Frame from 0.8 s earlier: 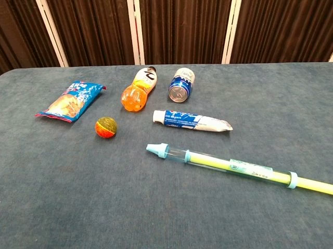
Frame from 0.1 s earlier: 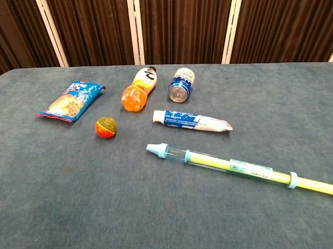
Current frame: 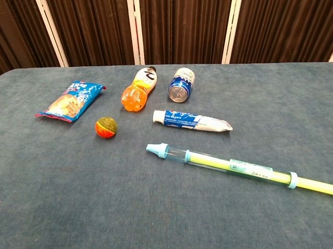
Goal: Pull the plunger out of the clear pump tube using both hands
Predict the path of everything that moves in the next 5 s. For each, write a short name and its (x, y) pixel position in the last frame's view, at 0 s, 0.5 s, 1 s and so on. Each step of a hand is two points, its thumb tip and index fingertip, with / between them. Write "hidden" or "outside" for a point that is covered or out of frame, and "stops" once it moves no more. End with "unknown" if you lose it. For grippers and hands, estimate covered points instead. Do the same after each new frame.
clear pump tube with yellow plunger: (240, 168) (240, 168) (240, 168) (240, 168) (240, 168) (240, 168) (241, 166) (238, 159) (229, 159) (226, 164) (224, 168)

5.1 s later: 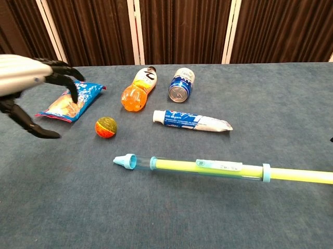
clear pump tube with yellow plunger: (223, 169) (223, 169) (223, 169) (223, 168) (224, 168) (223, 166) (216, 160) (202, 150) (185, 143) (176, 139) (175, 145)
left robot hand: (59, 136)/(75, 102) (99, 151)/(110, 121) (118, 166)/(126, 140) (126, 173)/(132, 147) (133, 177)/(137, 155) (137, 172)/(137, 155) (125, 163)/(124, 148) (97, 153)/(97, 138) (63, 145)/(63, 131) (45, 144)/(45, 130) (43, 152)/(44, 137)

